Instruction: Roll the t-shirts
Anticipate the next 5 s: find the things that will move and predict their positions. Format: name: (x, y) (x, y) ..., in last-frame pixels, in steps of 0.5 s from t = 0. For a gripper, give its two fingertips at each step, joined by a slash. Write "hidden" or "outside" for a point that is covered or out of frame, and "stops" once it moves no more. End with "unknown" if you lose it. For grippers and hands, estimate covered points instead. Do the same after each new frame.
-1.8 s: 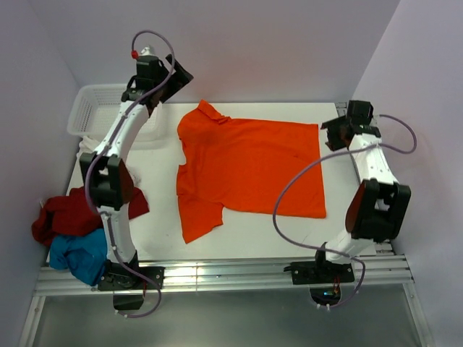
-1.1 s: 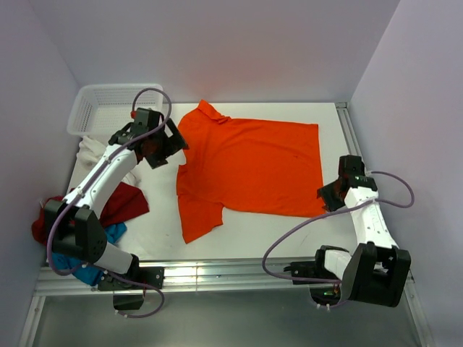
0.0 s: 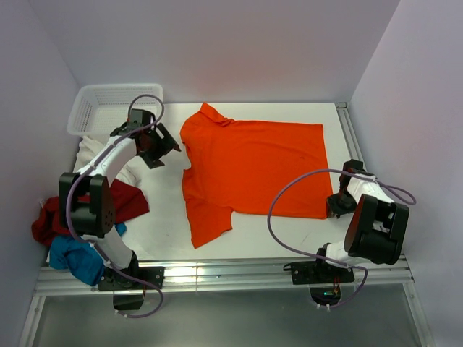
orange t-shirt: (250, 171) (250, 171) (250, 171) (249, 173) (247, 175) (245, 177) stops
robot's left gripper: (165, 164)/(180, 151) (178, 171)/(189, 163) (183, 174)/(187, 171) (178, 178)/(178, 178) (168, 186)/(168, 186) (160, 190)/(172, 180) (172, 180)/(177, 177) (179, 183)/(186, 179) (181, 183)/(181, 183) (159, 191)/(159, 191) (150, 191)/(163, 182)

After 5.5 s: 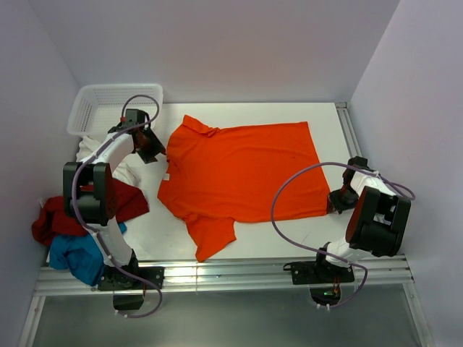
robot's left gripper: (157, 160)/(165, 154) (164, 160)/(171, 155) (170, 161)/(170, 161) (160, 160)/(169, 157) (155, 161)/(168, 156) (156, 153)/(173, 146) (177, 209)/(201, 201) (185, 251)/(209, 243) (189, 262)/(205, 257) (200, 255)/(211, 253) (199, 253)/(208, 252)
robot's right gripper: (329, 212)/(329, 212) (329, 212)/(329, 212) (330, 213)/(330, 213) (334, 213)/(334, 213) (334, 214)/(334, 214) (330, 206)/(334, 214) (322, 198)/(330, 211) (320, 201)/(329, 214) (322, 202)/(329, 213) (322, 202)/(328, 212) (326, 203)/(331, 213)

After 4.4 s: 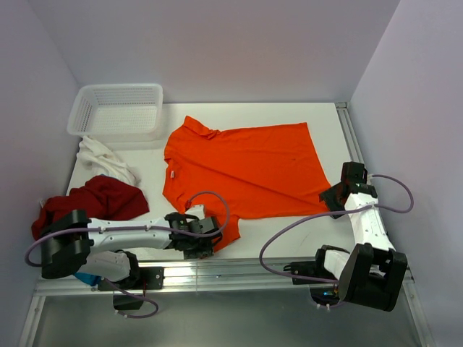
robot's left gripper: (198, 255)/(210, 254) (199, 252)/(209, 251) (209, 253)/(209, 253) (200, 259)/(200, 259) (193, 263)/(193, 263) (193, 265)/(193, 265) (196, 263)/(196, 263) (197, 248)/(197, 248) (189, 242)/(189, 242) (188, 233)/(188, 233) (191, 229)/(191, 229)
robot's right gripper: (322, 202)/(328, 212) (324, 202)/(330, 213) (328, 204)/(334, 214) (328, 206)/(334, 218) (330, 207)/(336, 220) (330, 208)/(336, 221) (332, 215)/(333, 217) (333, 215)/(333, 215) (333, 210)/(333, 210) (332, 213)/(332, 213) (333, 209)/(333, 209)

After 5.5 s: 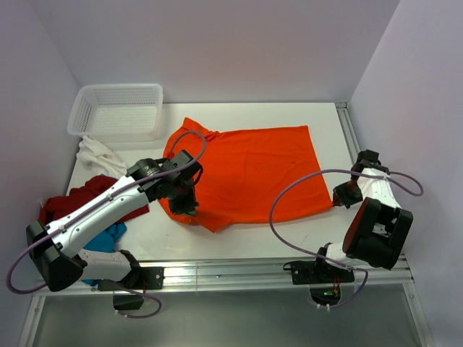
orange t-shirt: (240, 177) (240, 173) (240, 170) (239, 168) stops
robot's left gripper: (195, 213)/(195, 213) (190, 202)/(190, 202) (188, 194)/(188, 194) (184, 190)/(184, 190) (181, 185)/(181, 185) (182, 183)/(182, 183) (181, 182)/(181, 182) (178, 181)/(178, 181) (179, 181)/(179, 181) (181, 176)/(181, 176) (182, 173)/(182, 173)
robot's right gripper: (335, 205)/(335, 205) (336, 199)/(336, 199) (333, 189)/(333, 189) (329, 183)/(329, 183) (329, 180)/(329, 180) (329, 175)/(329, 175) (326, 173)/(326, 173) (324, 172)/(324, 172) (323, 170)/(323, 170) (322, 168)/(322, 168) (319, 167)/(320, 169)

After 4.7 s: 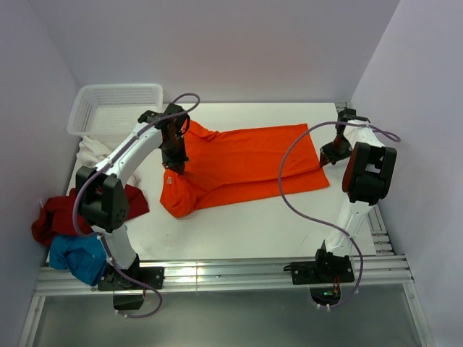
robot's left gripper: (183, 174)/(183, 174) (184, 169)/(184, 169) (188, 164)/(188, 164) (187, 163)/(187, 163) (189, 155)/(189, 155) (175, 161)/(191, 158) (170, 185)/(185, 180) (169, 189)/(185, 185) (167, 188)/(183, 184) (165, 190)/(181, 186) (169, 194)/(182, 191)
robot's right gripper: (321, 167)/(321, 167) (316, 162)/(320, 169) (318, 160)/(323, 169) (320, 179)/(320, 179) (321, 185)/(321, 185) (325, 186)/(325, 186) (332, 186)/(332, 187) (323, 186)/(328, 193) (325, 187)/(329, 193) (328, 188)/(328, 188) (328, 187)/(328, 187)

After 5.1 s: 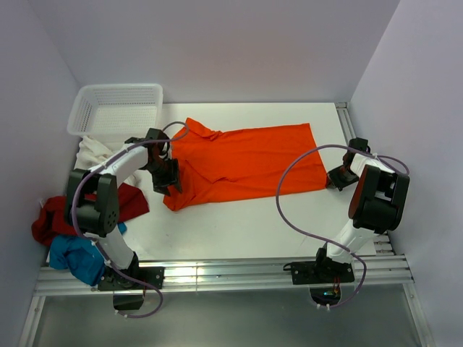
orange t-shirt: (242, 164) (243, 164) (244, 164) (245, 164) (245, 164) (245, 164) (246, 165) (247, 166) (248, 166) (249, 167) (251, 168)
robot's left gripper: (171, 195)/(182, 192) (179, 194)/(179, 194) (167, 188)/(167, 188) (172, 195)/(184, 192) (177, 202)/(186, 200) (179, 202)/(179, 202) (168, 200)/(174, 199) (170, 205)/(182, 203) (175, 206)/(178, 205) (176, 208)/(176, 208) (174, 203)/(174, 203)
robot's right gripper: (328, 187)/(328, 187) (328, 187)/(328, 187) (331, 187)/(331, 187) (331, 187)/(331, 187) (331, 187)/(331, 187) (331, 188)/(331, 188) (333, 190)/(333, 190) (335, 190)/(335, 190) (335, 190)/(335, 190) (335, 190)/(335, 190) (338, 194)/(338, 194)

